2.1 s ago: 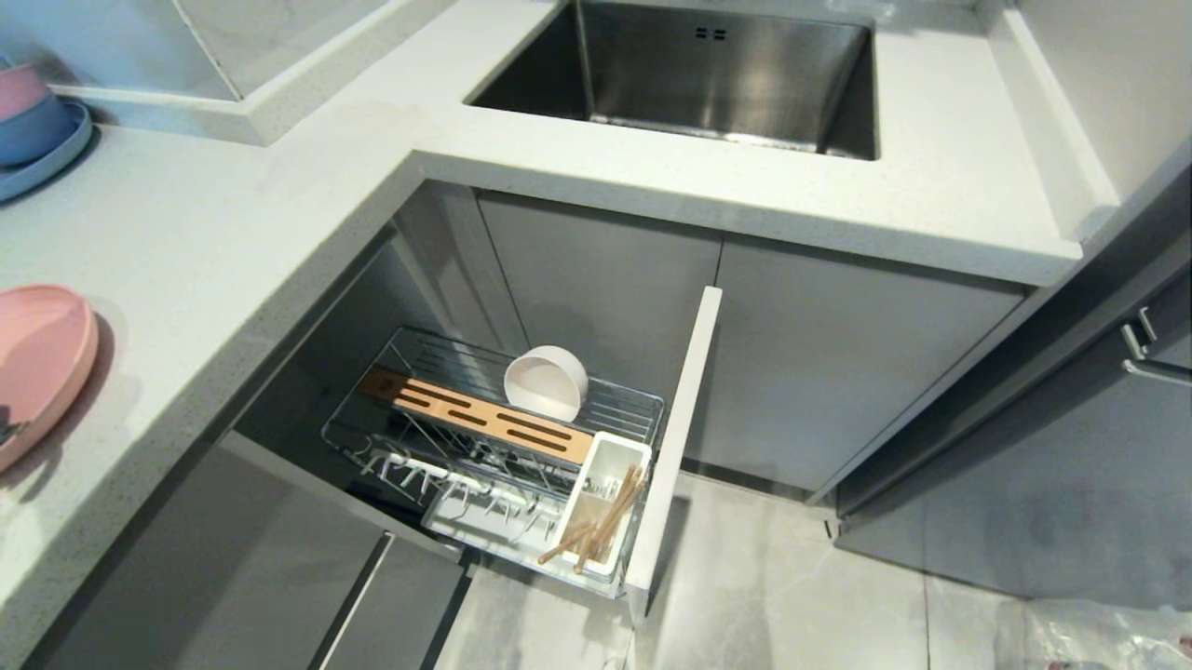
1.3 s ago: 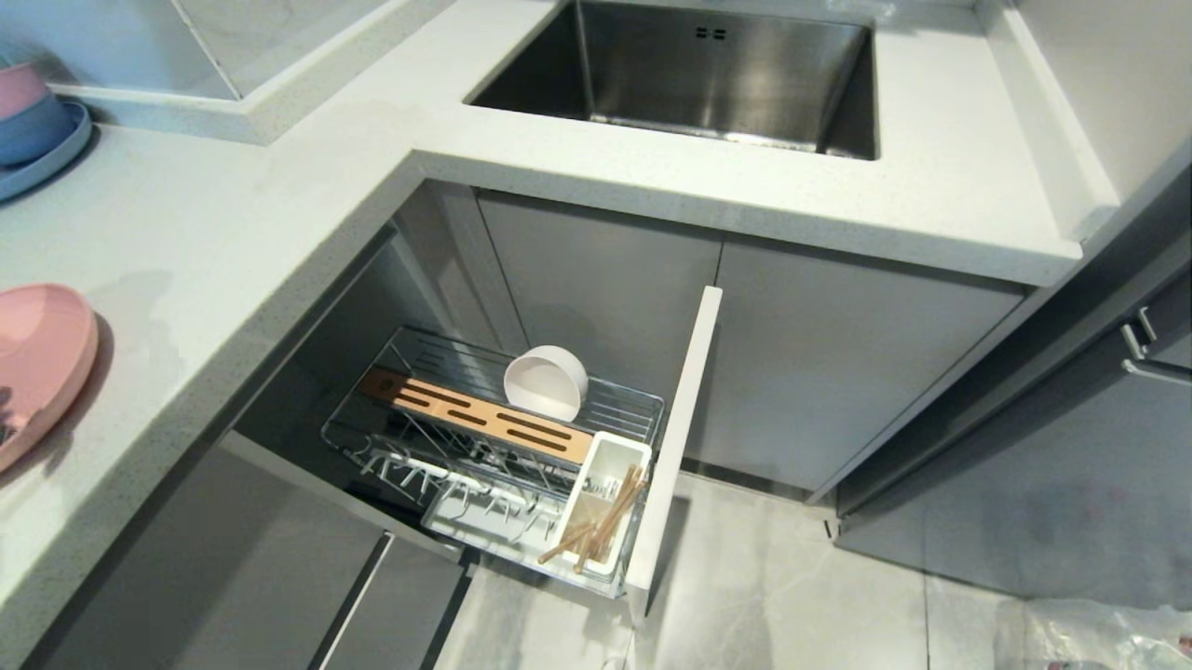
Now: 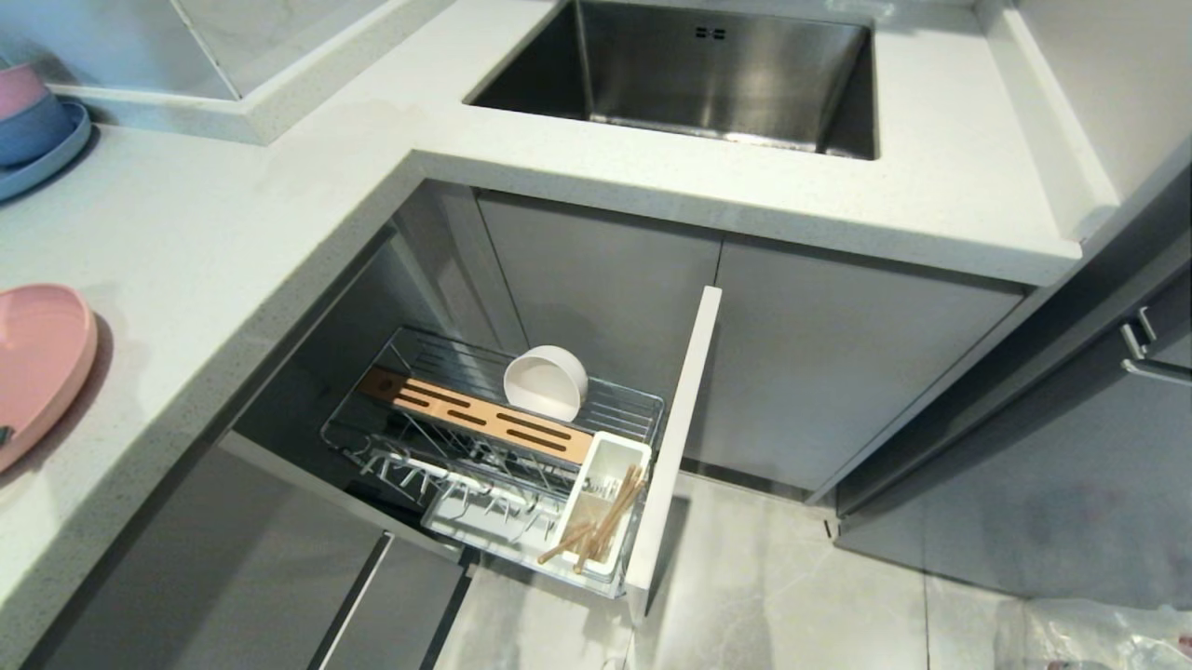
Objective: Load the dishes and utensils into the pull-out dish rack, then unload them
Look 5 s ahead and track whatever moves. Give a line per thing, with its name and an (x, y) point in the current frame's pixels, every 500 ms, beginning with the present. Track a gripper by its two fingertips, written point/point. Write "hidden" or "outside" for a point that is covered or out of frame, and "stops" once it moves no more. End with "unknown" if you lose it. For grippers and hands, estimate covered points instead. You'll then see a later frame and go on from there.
metal spoon: (4, 437) (4, 433) (4, 425) (4, 415) (4, 405) hidden hidden hidden (326, 363) (434, 449) (525, 512)
robot's left gripper: outside outside outside outside outside outside outside outside (268, 262)/(271, 259) (490, 434)/(493, 433) (546, 488)/(549, 486)

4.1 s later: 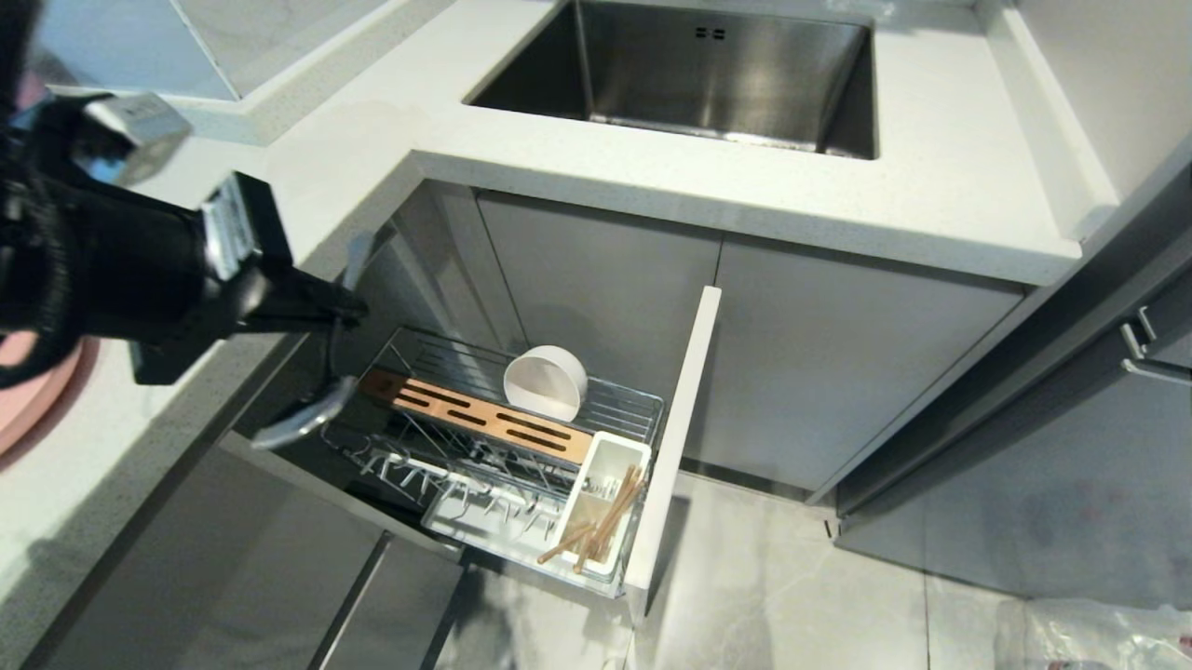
metal spoon: (326, 363) (473, 481) (532, 510) (554, 506) (570, 505) (585, 505) (594, 504) (594, 502) (613, 495) stops
robot's left gripper: (354, 309)/(358, 307) (517, 463)/(520, 461) (549, 489)/(552, 487) (583, 488)/(585, 486) (602, 488)/(604, 487) (606, 487)/(608, 485) (607, 488)/(609, 486) (605, 484)/(607, 483) (591, 492)/(621, 473) (573, 485)/(627, 451) (560, 434)/(596, 410)

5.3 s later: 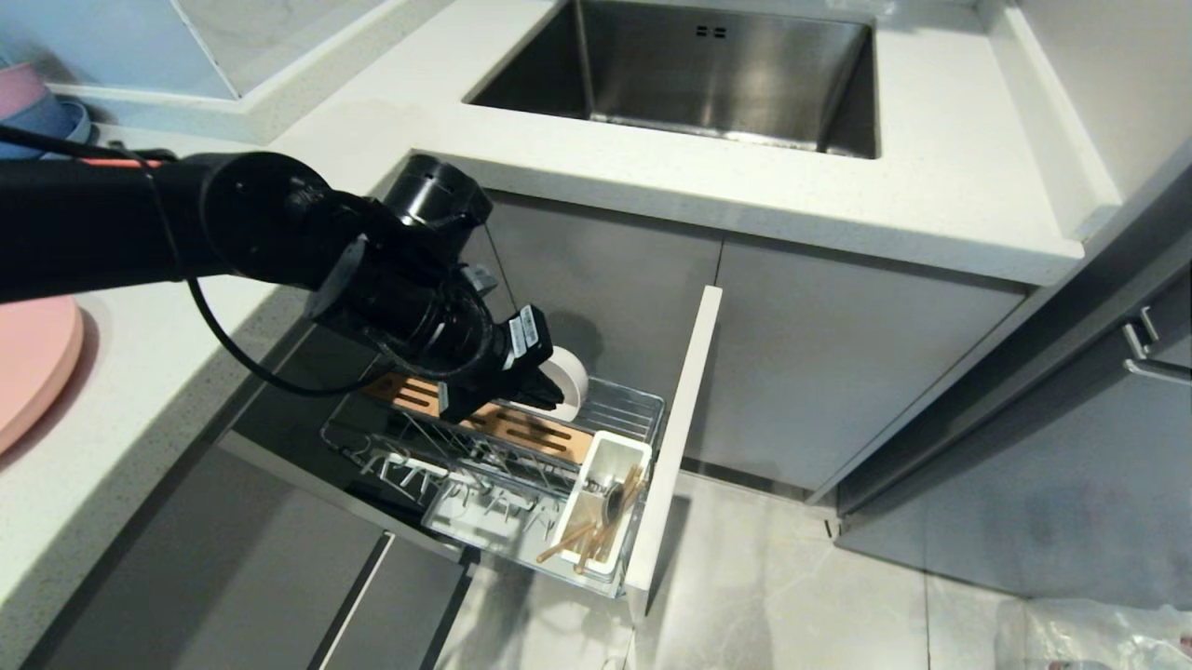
robot's left gripper: (557, 399)/(559, 397) (446, 306)/(448, 305) (200, 230)/(203, 229) (44, 261)/(57, 259) outside/(92, 267) outside/(111, 292) outside/(109, 303) outside/(144, 324) (16, 363)/(161, 329) (29, 362)/(136, 338) (46, 360)/(123, 342)

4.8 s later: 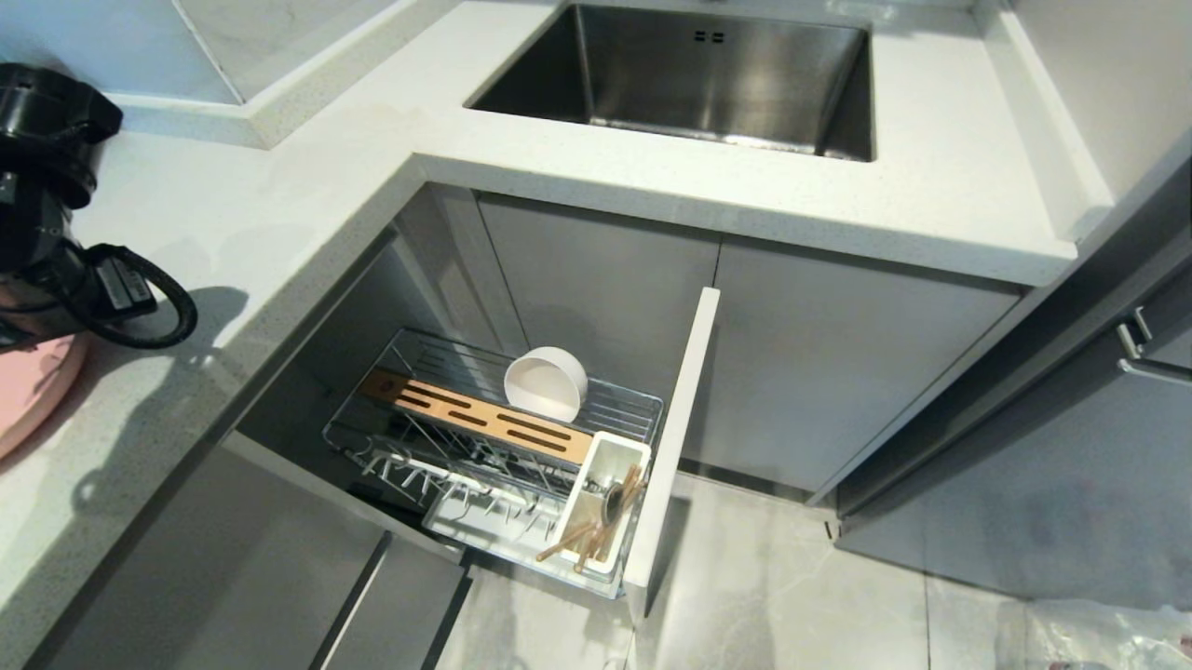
pink plate: (13, 374) (13, 374) (7, 373) (2, 351) (1, 290) (82, 208) (180, 138) (318, 223) (456, 309) (466, 359) (472, 388)
robot's left gripper: (46, 359)/(124, 342) (45, 359)/(122, 341) (62, 335)/(69, 334) (14, 290)/(21, 288) outside/(5, 200) (7, 139)/(14, 136) outside (403, 72)/(407, 67) (475, 214)/(478, 210) (493, 277)/(496, 274) (492, 295)/(494, 292)

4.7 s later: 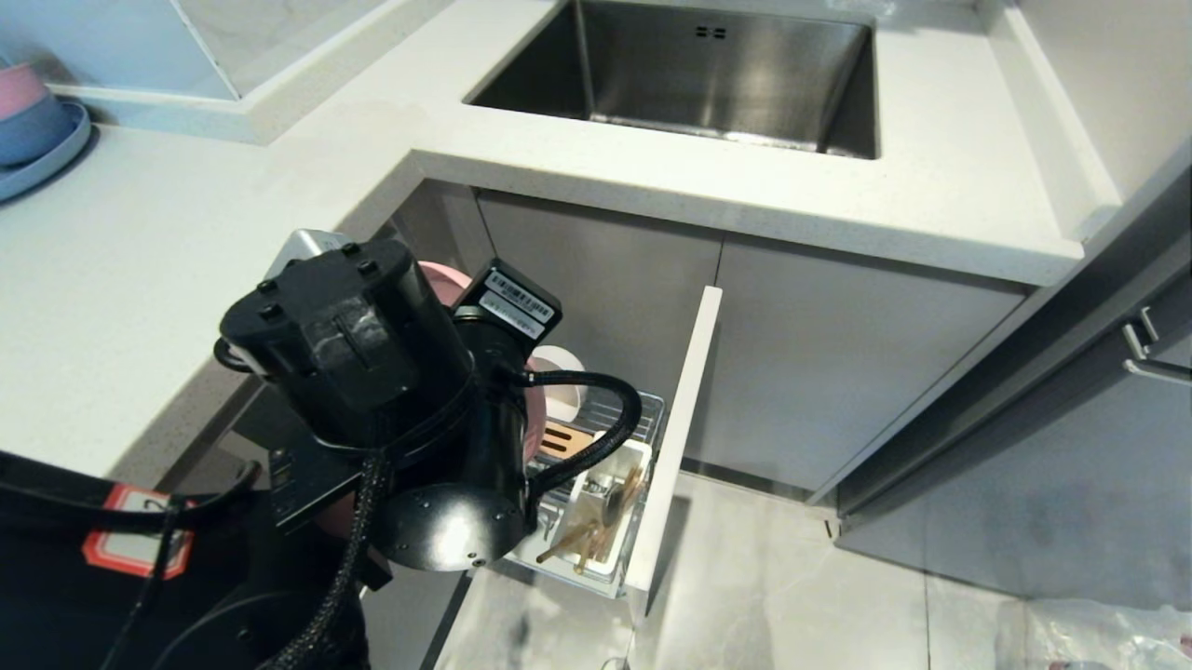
pink plate: (468, 370) (474, 397) (480, 421) (479, 421) (491, 409) (496, 424) stops
robot's left gripper: (484, 284)/(487, 281) (494, 313)/(497, 310) (503, 347)/(506, 344) (495, 341)/(497, 339) (498, 342)/(500, 340) (501, 365)/(502, 363) (500, 373)/(502, 370) (498, 380)/(500, 377) (496, 375)/(497, 372) (486, 365)/(488, 362) (482, 370)/(484, 367)

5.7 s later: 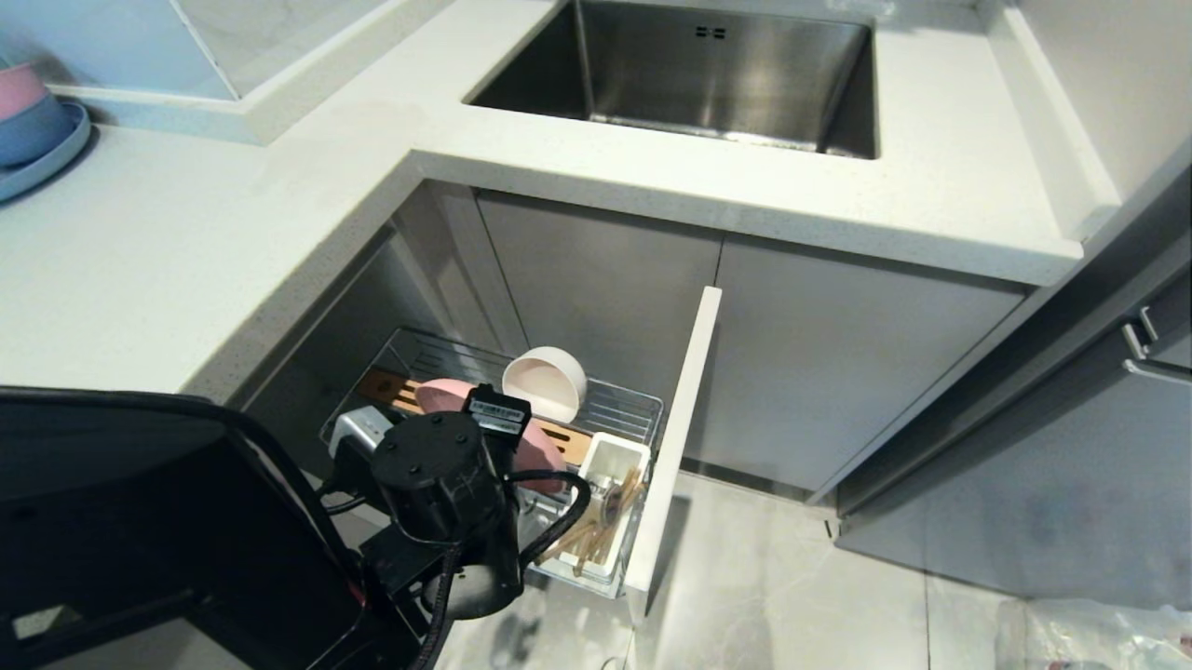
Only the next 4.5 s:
pink plate: (490, 437) (477, 451) (482, 463) stops
robot's left gripper: (482, 392)/(484, 389) (487, 411)/(489, 408) (498, 427)/(499, 425) (502, 437)/(504, 435) (504, 440)/(506, 438) (495, 451)/(515, 426) (481, 449)/(523, 400) (460, 426)/(516, 367) (458, 380)/(471, 369) (474, 341)/(476, 340)

